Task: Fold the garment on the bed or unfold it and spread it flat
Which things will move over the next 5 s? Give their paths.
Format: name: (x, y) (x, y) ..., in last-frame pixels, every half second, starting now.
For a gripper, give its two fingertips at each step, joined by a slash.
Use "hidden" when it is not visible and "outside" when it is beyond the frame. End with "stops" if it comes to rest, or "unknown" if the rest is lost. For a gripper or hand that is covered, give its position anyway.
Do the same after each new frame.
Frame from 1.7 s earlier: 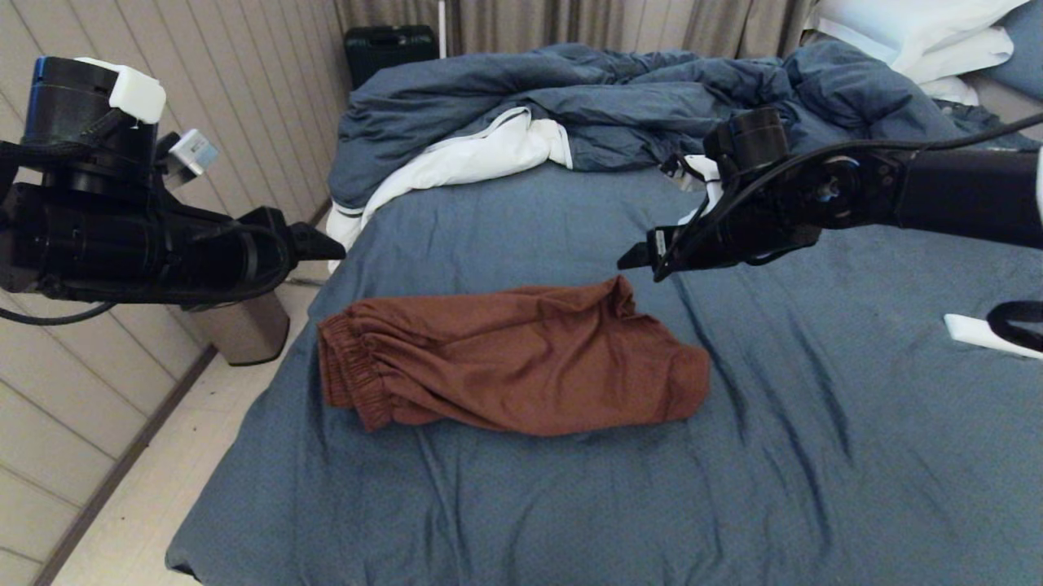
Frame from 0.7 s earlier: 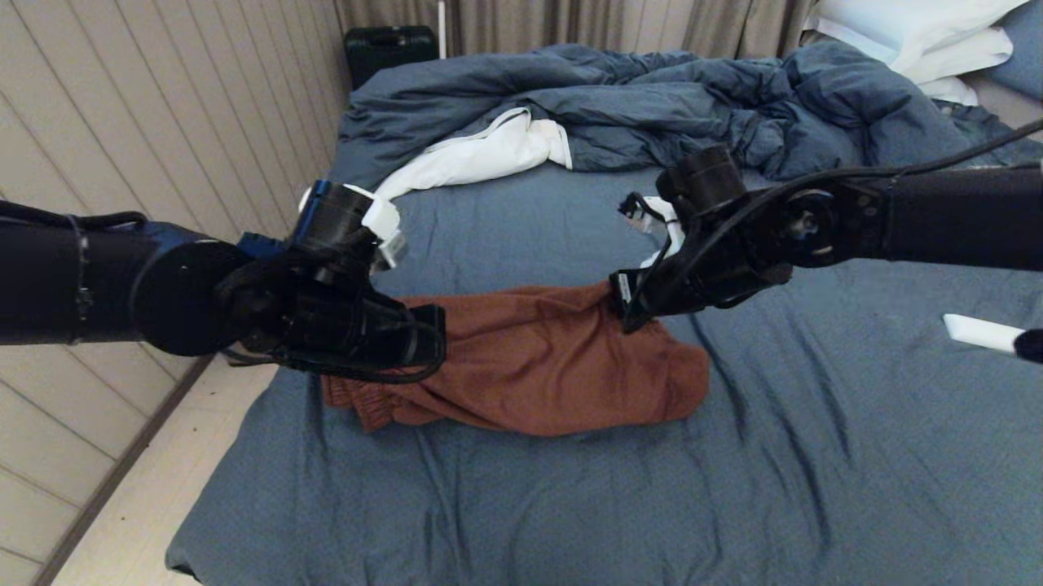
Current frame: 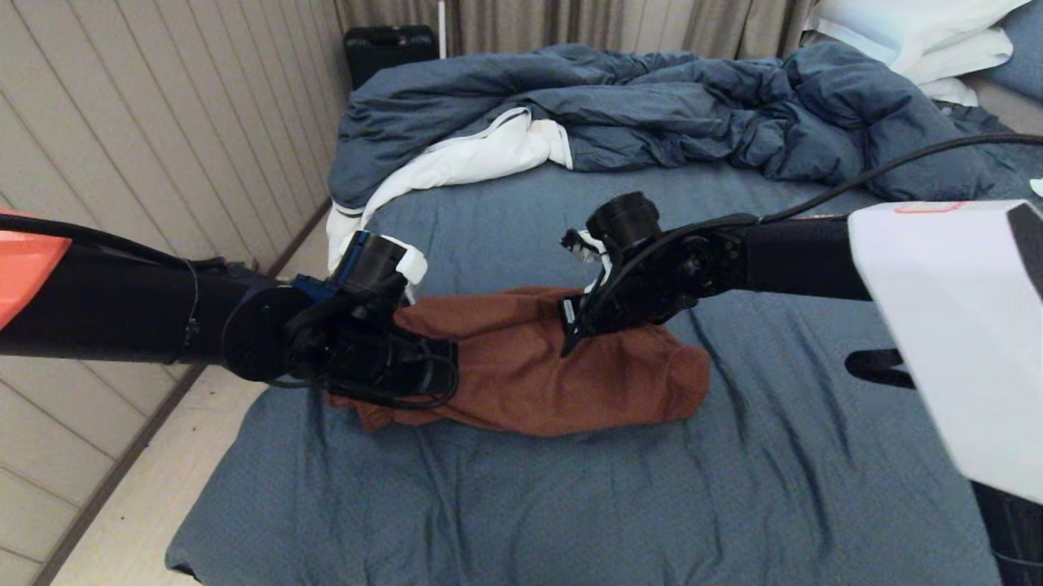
robot's left gripper: (443, 387)/(445, 387) (430, 411)/(432, 411) (427, 413)/(429, 413) (428, 356)/(430, 355) (397, 351)/(398, 351) (378, 415)/(379, 415) (375, 385)/(377, 384) (375, 321)/(386, 319) (260, 332)/(313, 312) (257, 358)/(321, 331) (280, 375)/(345, 348)
robot's right gripper: (569, 331)/(571, 331) (571, 305)/(573, 305) (577, 284)/(578, 284) (607, 277)/(609, 277) (598, 317)/(601, 317) (600, 324)/(602, 324) (603, 312)/(605, 312) (610, 308)/(612, 308) (652, 315)/(685, 315) (646, 338)/(699, 338) (621, 369)/(680, 367)

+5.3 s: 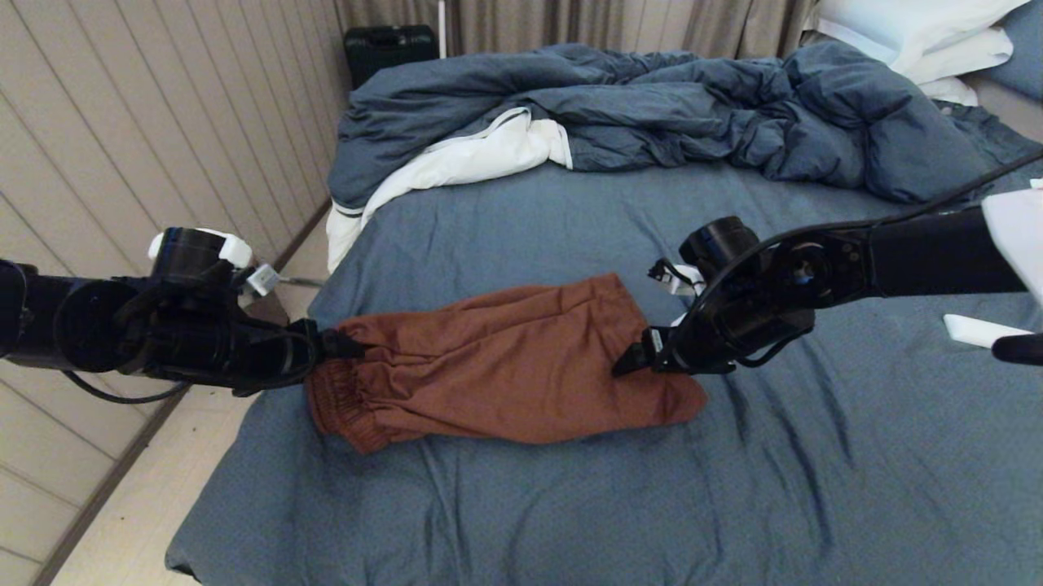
brown trousers: (505, 366) (505, 366) (504, 366) (500, 363) (499, 364) (516, 361) (532, 358) stops
robot's right gripper: (616, 379)/(677, 377) (613, 386)/(675, 384) (602, 379)/(662, 379) (586, 361)/(645, 364) (583, 380)/(616, 379) (610, 373)/(615, 373) (664, 362)/(668, 362) (673, 361)/(678, 361) (655, 362)/(660, 363) (652, 351)/(657, 351) (643, 353)/(669, 354)

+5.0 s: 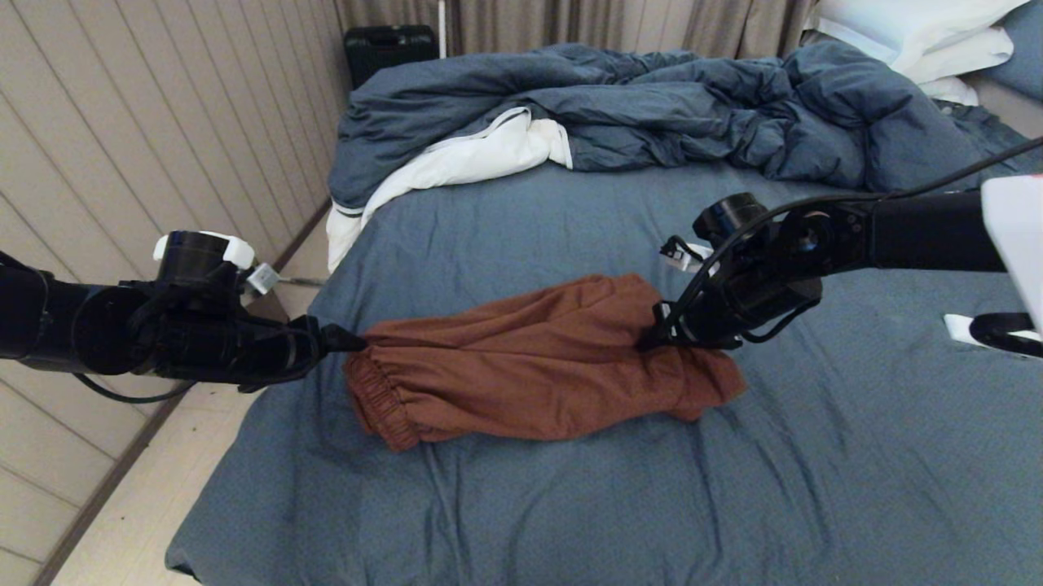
robot's left gripper: (295, 381)/(359, 352) (289, 376)/(353, 346) (273, 358)/(338, 327) (298, 377)/(363, 349) (315, 382)/(379, 354) (332, 395)/(395, 367) (341, 403)/(405, 377) (360, 412)/(423, 389) (378, 402)/(407, 390) (379, 380)/(386, 378) (361, 385)/(368, 382)
robot's right gripper: (643, 353)/(669, 354) (636, 336)/(685, 338) (666, 316)/(728, 320) (665, 316)/(730, 321) (689, 310)/(722, 313) (711, 313)/(712, 313) (711, 322)/(713, 322) stops

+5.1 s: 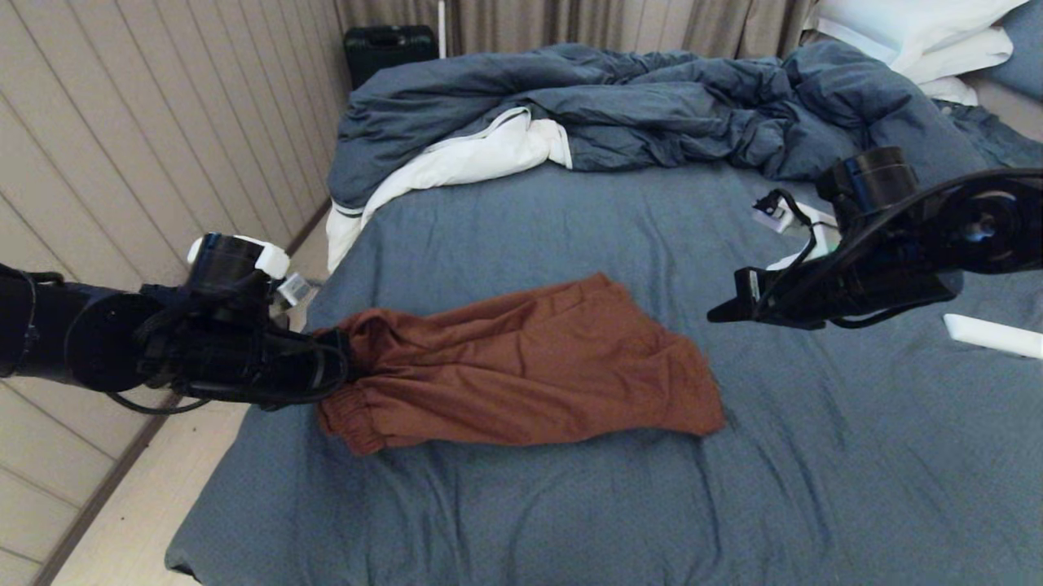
brown trousers: (521, 368) (477, 382) (433, 396) (483, 387) (520, 392) (526, 395) (514, 386) (513, 387) (522, 393) stops
robot's left gripper: (349, 388)/(357, 385) (273, 396)/(282, 393) (260, 387)/(270, 385) (399, 328)/(409, 327) (539, 368)/(549, 368) (536, 361)/(545, 361) (461, 314)/(469, 313) (471, 327)/(480, 327) (523, 340)/(551, 342) (509, 336)/(571, 339) (454, 306)/(534, 300)

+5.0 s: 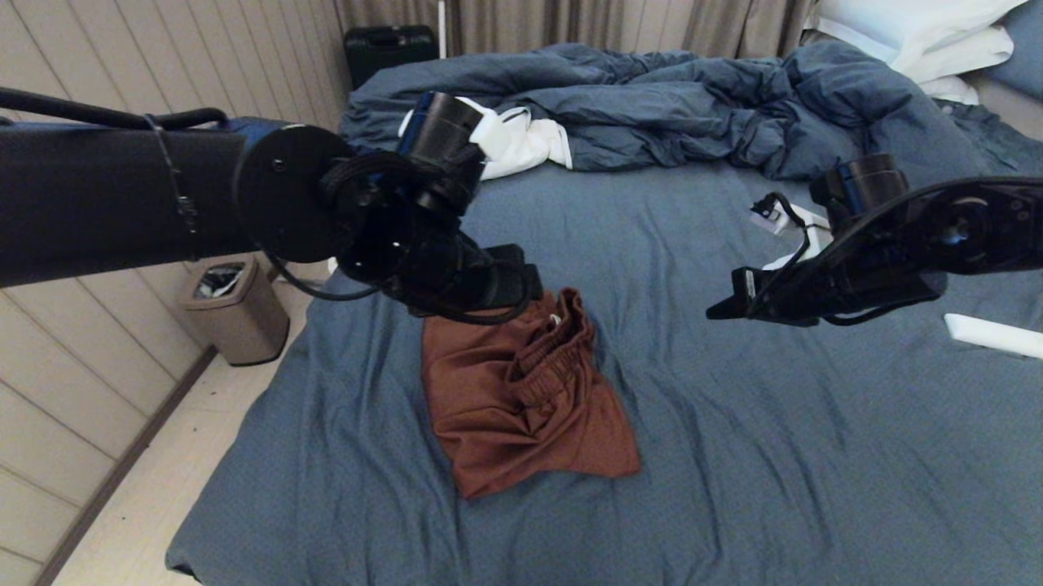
brown trousers: (525, 396) (525, 396) (525, 396) (525, 396) (527, 396) (529, 395) (531, 394) (531, 394) (540, 393) (555, 392) (561, 392)
robot's left gripper: (454, 306)/(534, 300) (424, 342)/(446, 340) (430, 385)/(432, 385) (431, 394)/(433, 394) (424, 392)/(425, 392) stops
robot's right gripper: (710, 319)/(712, 320) (700, 313)/(701, 314) (583, 319)/(585, 318) (496, 362)/(499, 362) (517, 388)/(519, 387) (599, 386)/(601, 385) (617, 350)/(619, 350) (553, 347)/(555, 347) (540, 385)/(542, 385) (608, 393)/(610, 392) (613, 379)/(615, 379)

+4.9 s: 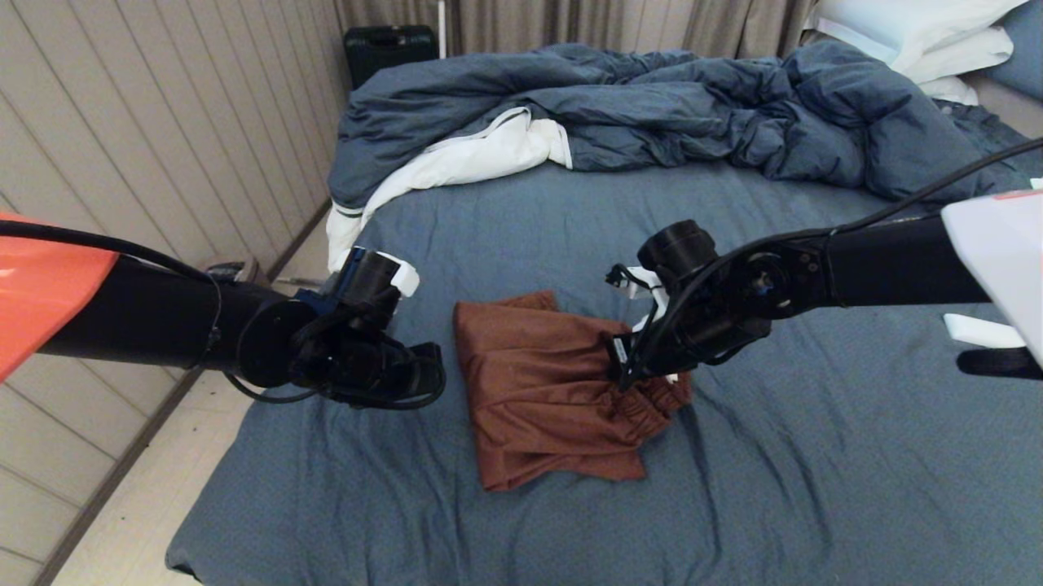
robot's left gripper: (423, 390)/(424, 390) (417, 383)/(418, 382) (363, 323)/(364, 323) (115, 375)/(118, 374) outside outside outside outside outside outside outside
robot's right gripper: (614, 380)/(615, 380) (600, 369)/(601, 368) (608, 309)/(610, 309) (867, 327)/(870, 326) outside outside outside outside outside outside outside

